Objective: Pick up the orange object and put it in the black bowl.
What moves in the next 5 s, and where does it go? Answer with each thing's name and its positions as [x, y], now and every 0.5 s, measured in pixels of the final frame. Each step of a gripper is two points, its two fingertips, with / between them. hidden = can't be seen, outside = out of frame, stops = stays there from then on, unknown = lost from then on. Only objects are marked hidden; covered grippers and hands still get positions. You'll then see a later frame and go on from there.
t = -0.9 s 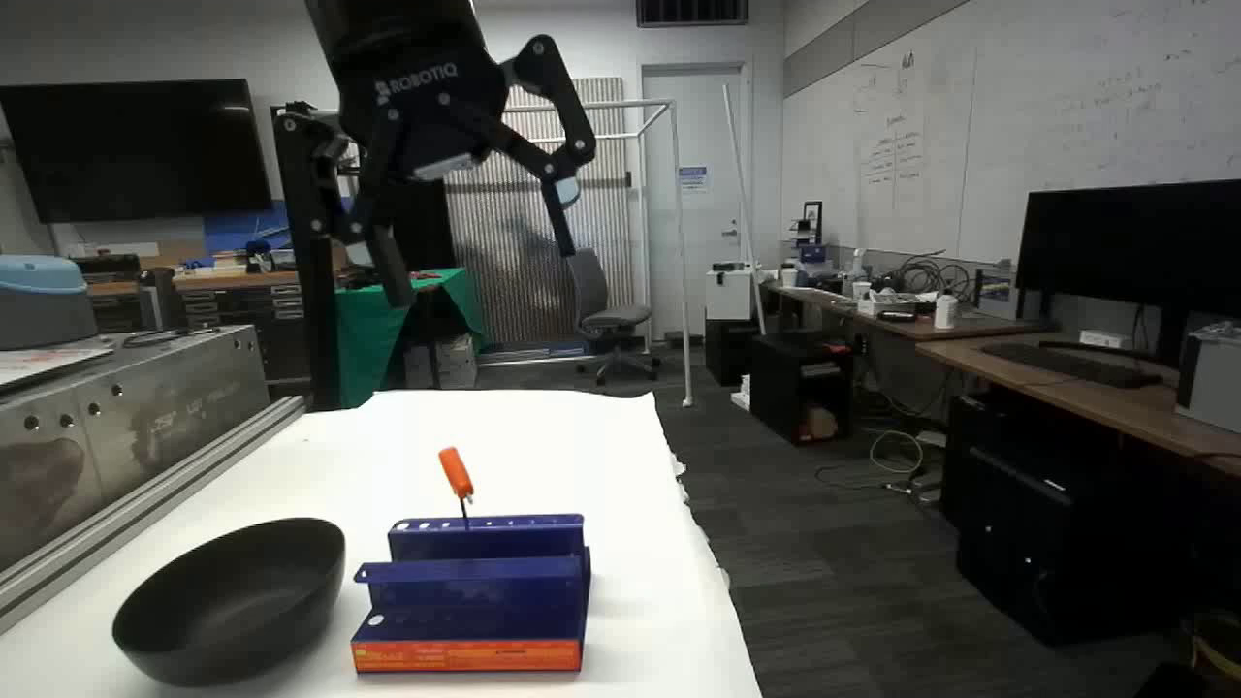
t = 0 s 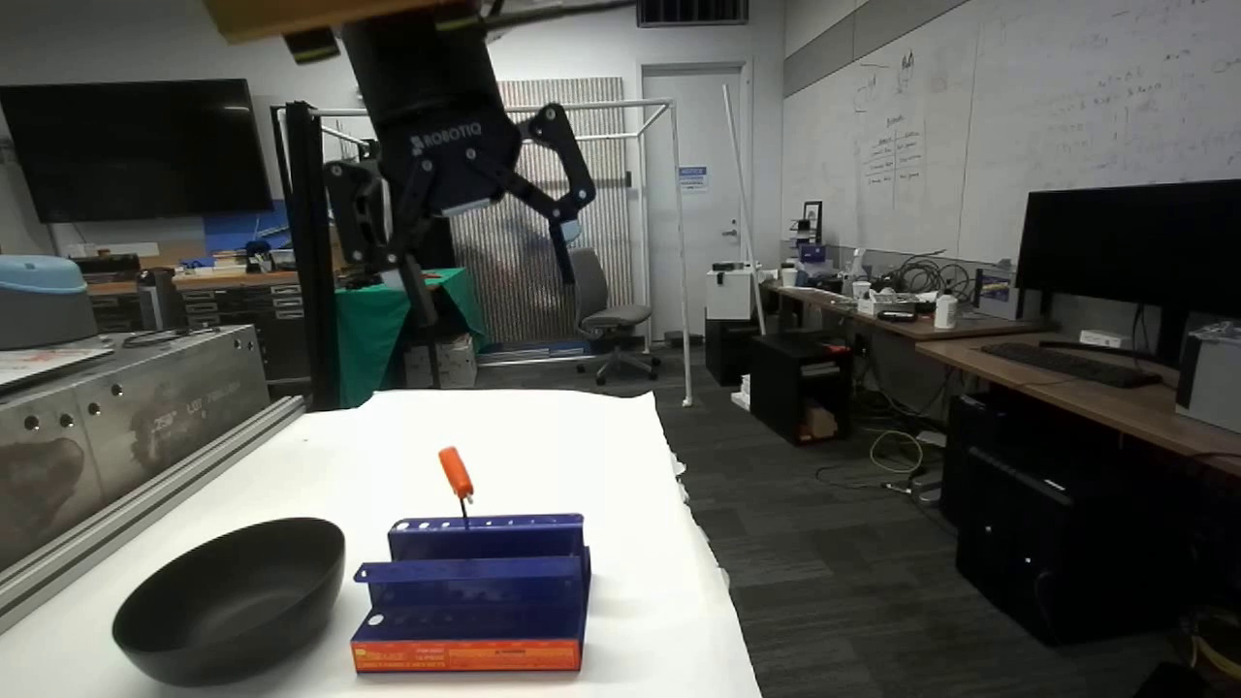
orange-handled hex key: [463, 504] [463, 504] [463, 504] [465, 502] [467, 500] [469, 497] [428, 441] [376, 372] [327, 412] [278, 506] [275, 566]
gripper: [567, 286]/[437, 323] [511, 389]/[400, 394] [475, 465]/[368, 456] [472, 476]/[375, 476] [467, 487]/[422, 493] [472, 493]/[464, 495] [479, 438]/[468, 441] [423, 340]/[410, 341] [315, 416]/[302, 413] [287, 504]/[276, 503] [281, 584]/[243, 583]

